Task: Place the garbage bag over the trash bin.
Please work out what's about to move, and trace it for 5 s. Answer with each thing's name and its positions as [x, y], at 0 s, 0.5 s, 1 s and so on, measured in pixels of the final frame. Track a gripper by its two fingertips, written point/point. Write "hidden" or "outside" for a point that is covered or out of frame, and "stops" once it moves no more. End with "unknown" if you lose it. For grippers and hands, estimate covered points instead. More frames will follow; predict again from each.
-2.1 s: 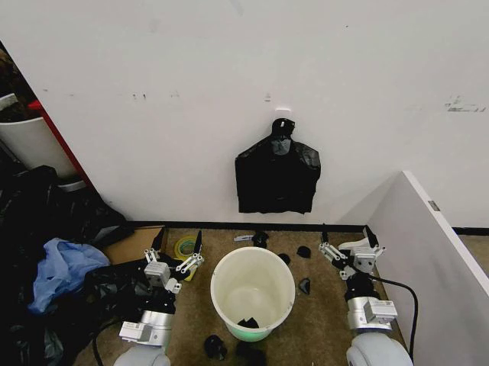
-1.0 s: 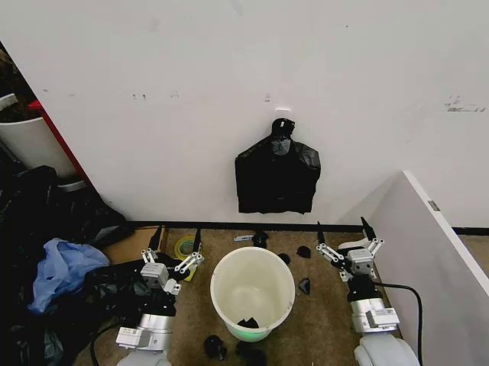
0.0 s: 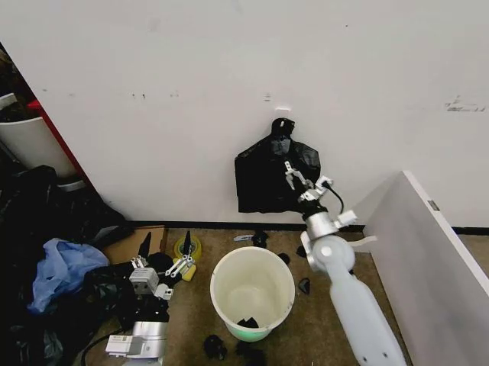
black garbage bag: [277, 175] [277, 175] [277, 175] [277, 172] [277, 174] [276, 177] [274, 180] [274, 185] [274, 191] [276, 193] [276, 195]
robot's left gripper: [151, 235]/[187, 234] [152, 233]/[187, 232] [152, 236]/[187, 235] [154, 238]/[187, 237] [154, 238]/[187, 236] [154, 234]/[185, 231] [154, 227]/[185, 224] [150, 223]/[181, 219] [150, 227]/[182, 223] [151, 230]/[183, 226] [147, 225]/[179, 222]
robot's right gripper: [295, 164]/[284, 155] [290, 152]/[280, 143] [283, 152]/[275, 147] [283, 143]/[277, 139] [280, 144]/[280, 144] [270, 173]/[270, 173] [267, 226]/[267, 226] [253, 258]/[253, 258] [257, 274]/[256, 274] [267, 263]/[260, 275] [287, 275]/[273, 304]

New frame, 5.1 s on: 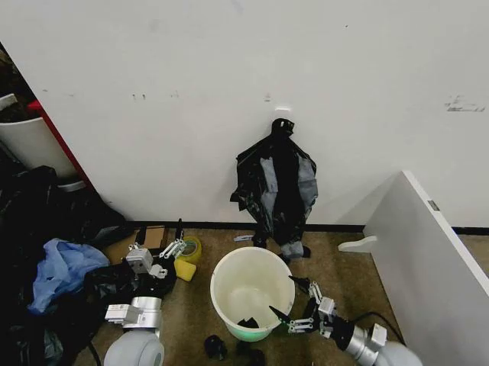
black garbage bag: [277, 195] [273, 194] [274, 194] [275, 194] [276, 193] [276, 192] [277, 192] [275, 192] [269, 194] [267, 211] [265, 221]
robot's left gripper: [147, 225]/[179, 222] [146, 225]/[178, 221] [145, 227]/[177, 223] [150, 224]/[182, 220] [195, 200]/[222, 210] [242, 196]/[264, 215] [245, 193]/[264, 206] [249, 194]/[256, 198] [229, 191]/[229, 191] [229, 203]/[230, 203] [224, 209]/[224, 209]
robot's right gripper: [288, 280]/[273, 306] [329, 221]/[301, 223] [307, 198]/[285, 201] [303, 201]/[297, 202] [295, 197]/[294, 197] [290, 196]/[290, 196] [290, 196]/[290, 196] [290, 196]/[290, 196] [296, 224]/[296, 224] [301, 222]/[301, 222] [299, 232]/[299, 232]

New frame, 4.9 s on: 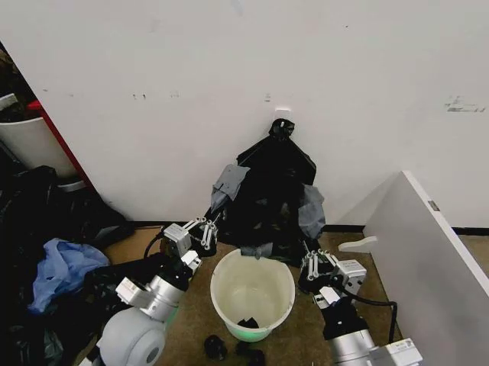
black garbage bag: [266, 217] [263, 239] [262, 236] [262, 238] [261, 242] [262, 249] [265, 257] [266, 253] [264, 258] [261, 269] [261, 278]
robot's left gripper: [223, 203]/[223, 203] [226, 230]/[226, 230] [224, 211]/[225, 211] [230, 220]/[230, 220] [237, 246]/[237, 246] [247, 241]/[247, 241] [276, 268]/[277, 268] [273, 268]/[273, 268] [266, 282]/[266, 282] [238, 270]/[238, 270] [235, 266]/[235, 266]
robot's right gripper: [302, 229]/[302, 229] [291, 246]/[291, 246] [286, 249]/[286, 249] [289, 248]/[288, 248] [299, 235]/[299, 235] [296, 237]/[296, 237] [296, 232]/[295, 232] [298, 229]/[297, 229] [291, 238]/[291, 238] [290, 256]/[290, 256] [300, 270]/[300, 270]

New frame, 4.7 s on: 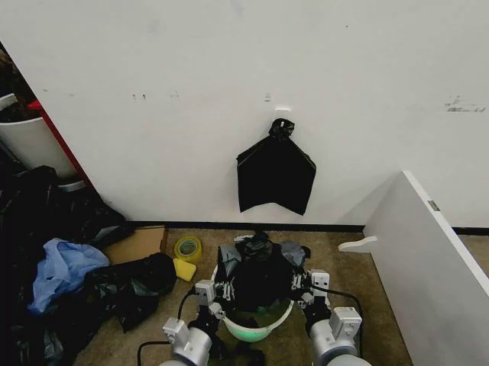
black garbage bag: [261, 274] [262, 280] [262, 287] [257, 293] [251, 299] [248, 304] [246, 307] [248, 308] stops
robot's left gripper: [236, 270]/[236, 270] [235, 269]/[235, 269] [232, 287]/[232, 287] [209, 289]/[209, 289] [211, 301]/[211, 301] [193, 310]/[193, 310] [188, 314]/[188, 314] [186, 308]/[186, 308] [186, 319]/[195, 320] [167, 327]/[195, 328] [169, 334]/[205, 336]
robot's right gripper: [292, 262]/[291, 262] [300, 284]/[299, 284] [294, 304]/[294, 304] [294, 319]/[294, 319] [292, 323]/[292, 323] [296, 328]/[296, 328] [297, 329]/[296, 329] [303, 319]/[303, 319] [305, 330]/[293, 332] [315, 340]/[285, 348] [318, 288]/[284, 293]

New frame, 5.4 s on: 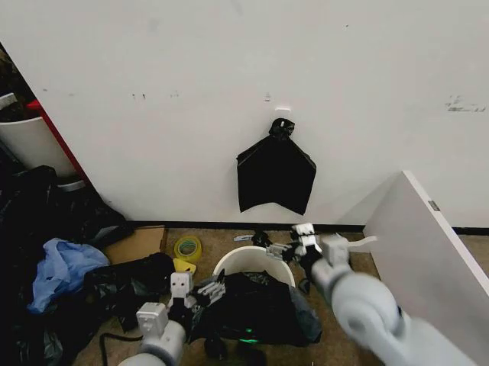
black garbage bag: [252, 310] [252, 310] [246, 303] [231, 288] [229, 294] [234, 292] [239, 293] [239, 293] [241, 291] [244, 288] [245, 286]
white plastic trash bin: [253, 293] [253, 293] [251, 290] [244, 281] [254, 286] [258, 290] [262, 293] stops
robot's left gripper: [193, 270]/[225, 270] [180, 242]/[210, 234] [151, 232]/[180, 220] [143, 242]/[170, 226] [146, 245]/[173, 229] [152, 253]/[179, 237] [148, 263]/[175, 247] [155, 270]/[182, 255] [165, 270]/[193, 257] [195, 268]/[221, 266] [207, 277]/[233, 277]
robot's right gripper: [293, 232]/[264, 239] [271, 235]/[251, 249] [270, 250]/[259, 260] [272, 255]/[270, 256] [284, 267]/[283, 267] [293, 284]/[289, 282] [303, 256]/[280, 253] [279, 273]/[260, 273] [264, 282]/[261, 282] [271, 276]/[271, 276] [271, 277]/[270, 277]

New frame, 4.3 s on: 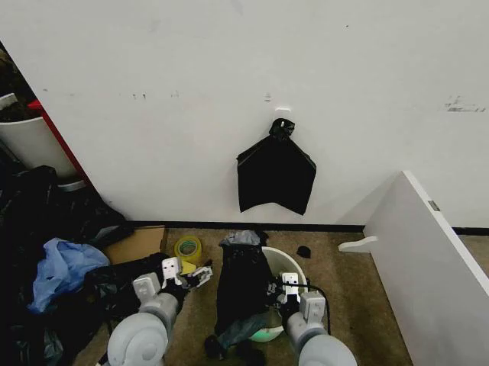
black garbage bag: [244, 289] [245, 287] [246, 285] [248, 283] [252, 268] [253, 249] [240, 239] [245, 242] [243, 233] [249, 235] [252, 238]
white plastic trash bin: [265, 293] [264, 293] [263, 293] [262, 294] [256, 298] [238, 271] [235, 252] [241, 257] [238, 248] [244, 250] [248, 252]
robot's left gripper: [185, 269]/[212, 262] [199, 275]/[224, 274] [218, 284]/[240, 285] [226, 285]/[235, 285] [222, 279]/[223, 279] [204, 254]/[205, 254] [198, 231]/[199, 230] [211, 232]/[213, 232] [197, 225]/[198, 225] [210, 229]/[212, 228] [213, 232]/[214, 231]
robot's right gripper: [267, 276]/[267, 276] [271, 276]/[271, 276] [269, 277]/[269, 277] [273, 270]/[273, 270] [292, 252]/[292, 252] [311, 255]/[311, 255] [285, 275]/[285, 275] [293, 260]/[292, 260] [314, 257]/[299, 254] [281, 252]/[251, 268] [279, 252]/[267, 258]

